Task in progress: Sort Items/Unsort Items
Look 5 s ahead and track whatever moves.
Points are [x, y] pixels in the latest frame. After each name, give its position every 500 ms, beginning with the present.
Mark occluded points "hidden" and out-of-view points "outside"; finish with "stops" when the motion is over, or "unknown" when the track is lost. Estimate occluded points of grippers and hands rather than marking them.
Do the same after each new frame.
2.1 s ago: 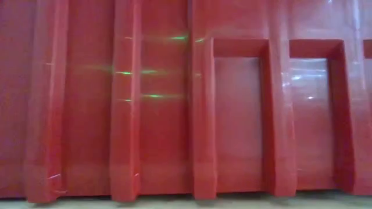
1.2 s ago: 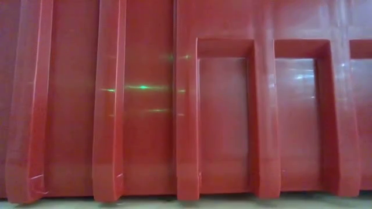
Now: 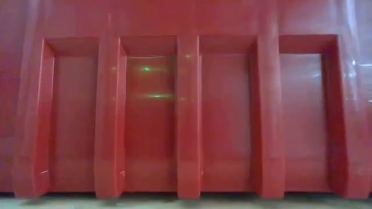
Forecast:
red ribbed plastic bin: [186, 95] [191, 94] [186, 90] [189, 90] [191, 90] [193, 91] [194, 90] [195, 89] [194, 88] [189, 86] [186, 85]

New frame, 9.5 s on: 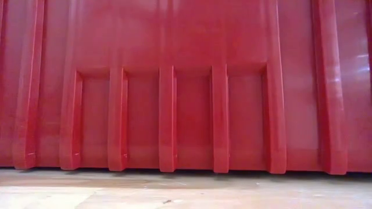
red ribbed plastic bin: [180, 85] [185, 85] [186, 84] [182, 81] [173, 81] [172, 75] [175, 78] [176, 80] [176, 80] [176, 80] [182, 80]

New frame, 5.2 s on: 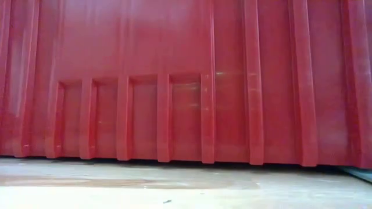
red ribbed plastic bin: [185, 81] [185, 81] [185, 81] [182, 80] [179, 79] stops

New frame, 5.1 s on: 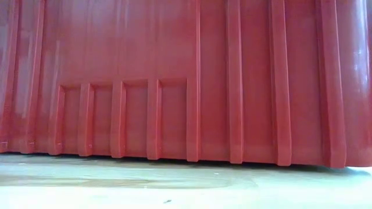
red ribbed plastic bin: [177, 80] [177, 80] [184, 81] [190, 81] [197, 82] [222, 85] [249, 87] [256, 88] [253, 87] [249, 87] [249, 87]

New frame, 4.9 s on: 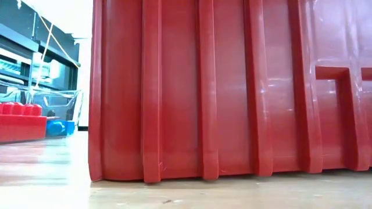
red ribbed plastic bin: [249, 87] [249, 87] [249, 87] [249, 87] [249, 87] [249, 87] [250, 86] [249, 86] [245, 86] [237, 86] [209, 85]

